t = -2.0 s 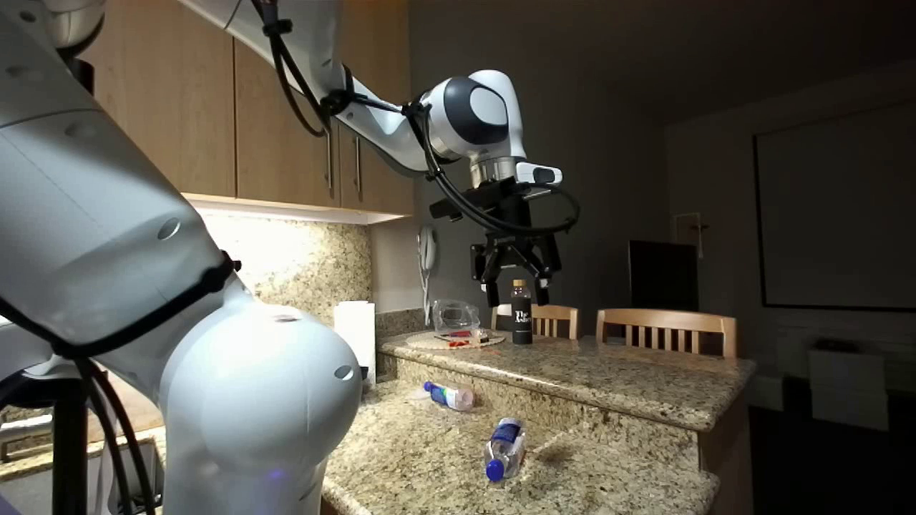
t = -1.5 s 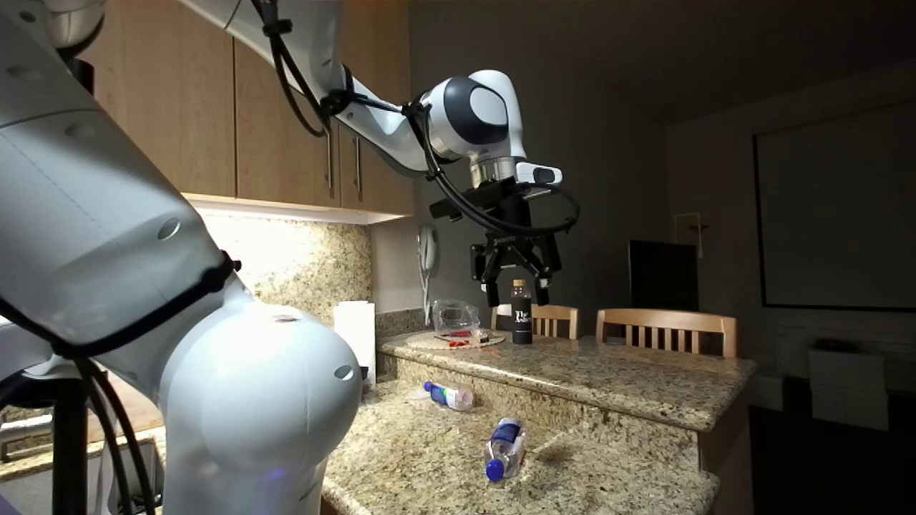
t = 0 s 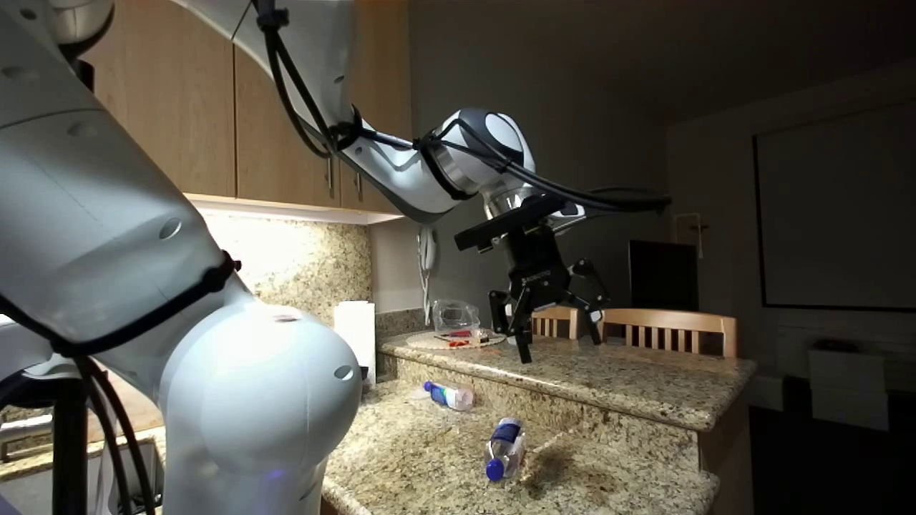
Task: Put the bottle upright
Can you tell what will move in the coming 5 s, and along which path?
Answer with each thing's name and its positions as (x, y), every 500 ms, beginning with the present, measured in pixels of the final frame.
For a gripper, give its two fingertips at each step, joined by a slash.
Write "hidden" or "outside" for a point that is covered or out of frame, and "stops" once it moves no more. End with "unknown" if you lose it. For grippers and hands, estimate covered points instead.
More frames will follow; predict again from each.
gripper: (596, 345)/(532, 362) (619, 343)/(551, 364) (619, 343)/(551, 364) (618, 343)/(550, 365) (597, 372)/(532, 384) (558, 388)/(503, 394) (539, 402)/(487, 404) (531, 405)/(481, 404) (510, 430)/(462, 422) (502, 456)/(456, 441) (509, 471)/(462, 457)

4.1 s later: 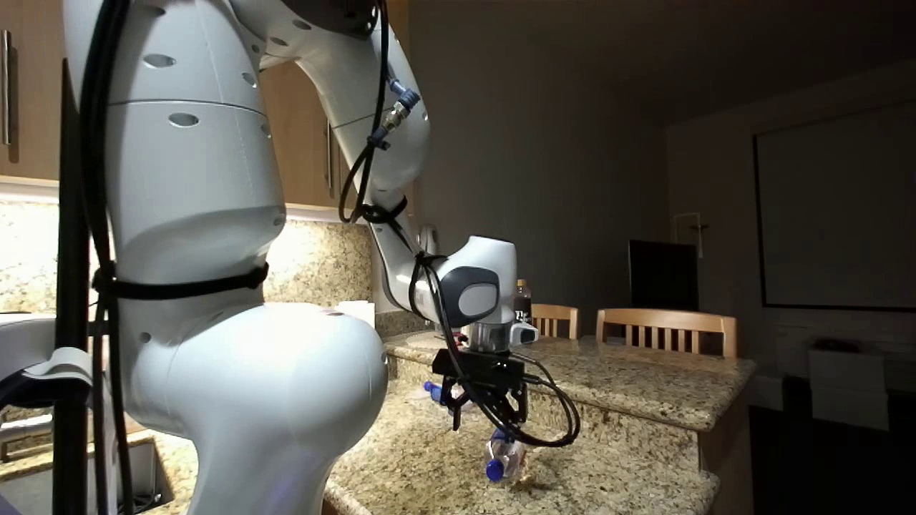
Fiji water bottle with blue cap: (504, 449) (504, 449) (504, 449) (504, 449) (506, 447) (507, 443) (510, 431) (508, 415) (509, 407) (519, 409) (530, 408)
gripper: (505, 440)/(458, 429) (502, 460)/(456, 445) (513, 473)/(468, 461) (510, 469)/(486, 464) (506, 470)/(489, 467) (509, 466)/(492, 463) (518, 456)/(500, 455) (513, 420)/(497, 419) (510, 400)/(495, 399) (523, 403)/(508, 401) (530, 397)/(516, 396)

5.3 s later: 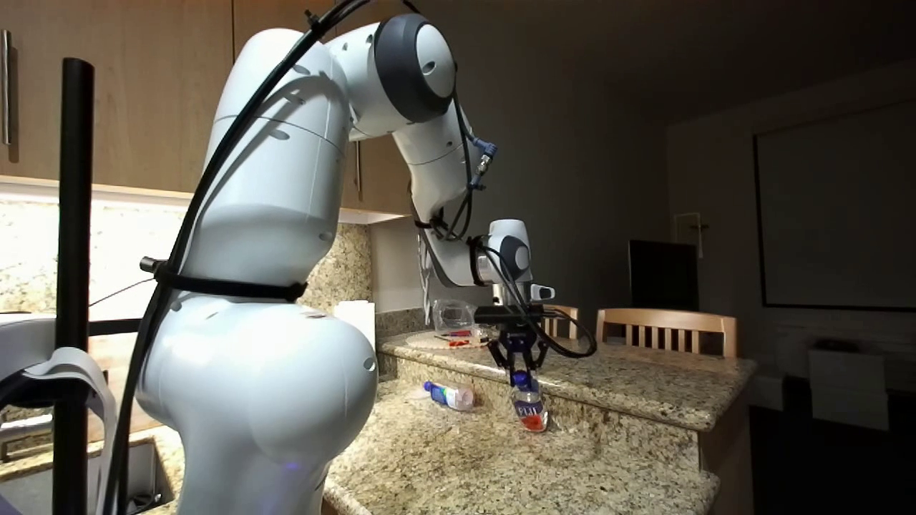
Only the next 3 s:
gripper: (530, 387)/(515, 386) (534, 373)/(520, 373) (538, 364)/(525, 364) (539, 362)/(525, 362) (560, 344)/(530, 345) (567, 334)/(533, 335) (546, 338)/(508, 334)

